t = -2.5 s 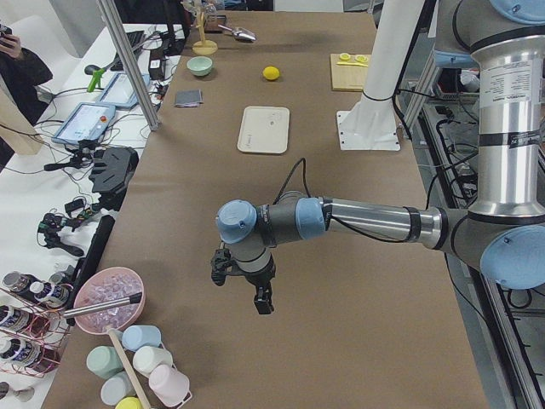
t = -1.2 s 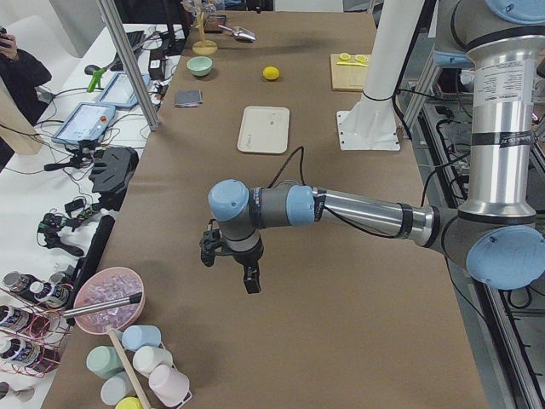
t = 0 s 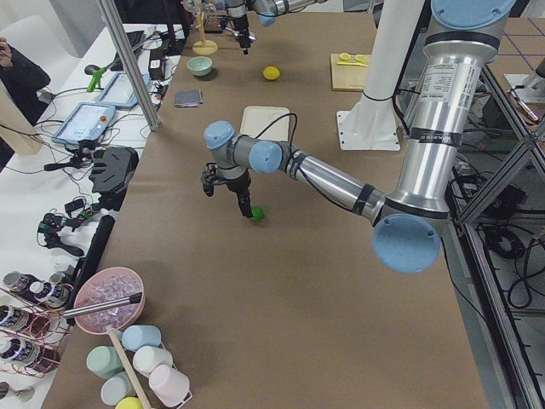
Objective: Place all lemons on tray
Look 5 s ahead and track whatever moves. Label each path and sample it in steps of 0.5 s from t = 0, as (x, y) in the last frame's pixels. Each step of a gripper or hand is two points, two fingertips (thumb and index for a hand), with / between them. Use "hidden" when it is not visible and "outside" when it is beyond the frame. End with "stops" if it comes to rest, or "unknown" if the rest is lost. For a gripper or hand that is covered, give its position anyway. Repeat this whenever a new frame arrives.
yellow lemon: (271, 73) (271, 73) (271, 73) (271, 73) (270, 74) (270, 74) (267, 75) (259, 81) (251, 87) (253, 95) (255, 103)
green lime: (255, 213) (255, 213) (255, 213) (255, 213) (253, 211) (252, 208) (247, 203) (234, 190) (221, 177) (218, 166) (215, 156)
left gripper: (247, 217)/(250, 215) (247, 214)/(250, 211) (248, 216)/(251, 211) (250, 221)/(254, 214) (249, 219)/(253, 211) (248, 216)/(251, 209) (244, 211)/(247, 204) (229, 197)/(234, 191) (215, 184)/(221, 178) (213, 173)/(218, 167) (211, 162)/(216, 157)
right gripper: (246, 55)/(246, 52) (253, 66)/(253, 63) (259, 72)/(259, 69) (265, 75)/(265, 72) (266, 76)/(266, 72) (268, 77)/(268, 73) (267, 79)/(267, 74) (259, 84)/(259, 80) (250, 90)/(251, 85) (252, 98)/(253, 93) (253, 105)/(254, 101)

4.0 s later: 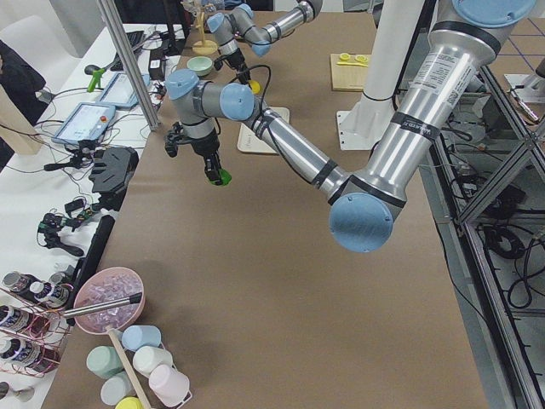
yellow lemon: (251, 87) (253, 95) (255, 103) (256, 111) stops
green lime: (221, 177) (218, 167) (215, 156) (213, 145) (226, 139) (239, 133) (252, 126) (258, 133) (260, 137) stops
left gripper: (215, 184)/(221, 178) (213, 173)/(218, 167) (212, 163)/(216, 157) (210, 152)/(214, 146) (223, 145)/(227, 139) (238, 138)/(240, 133) (252, 132)/(253, 126) (258, 138)/(258, 132) (253, 151)/(254, 145) (241, 169)/(241, 164) (235, 193)/(236, 188)
right gripper: (250, 89)/(251, 85) (252, 97)/(253, 93) (253, 105)/(254, 101) (255, 113)/(255, 109) (246, 91)/(247, 87) (237, 68)/(238, 64) (229, 45)/(229, 41) (242, 39)/(242, 37) (252, 33)/(252, 31) (260, 26)/(260, 23) (265, 21)/(265, 19)

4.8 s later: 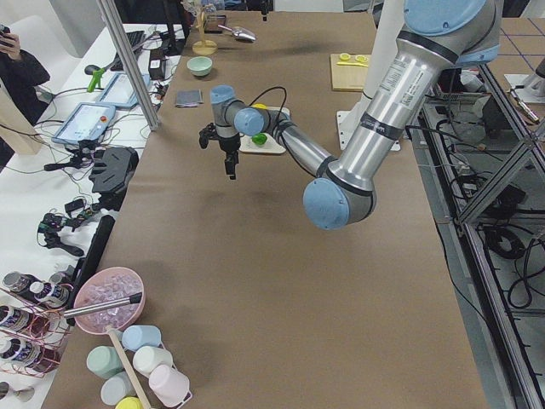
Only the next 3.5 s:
left gripper: (232, 180)/(233, 176) (239, 214)/(240, 210) (246, 249)/(247, 244) (253, 284)/(254, 279) (278, 309)/(279, 304) (283, 315)/(284, 309) (289, 313)/(290, 307) (295, 309)/(296, 304)
bystander's hand: (5, 33)/(0, 38) (6, 34)/(0, 39) (7, 34)/(1, 39) (8, 35)/(1, 40) (6, 46)/(0, 50) (3, 53)/(0, 57) stops

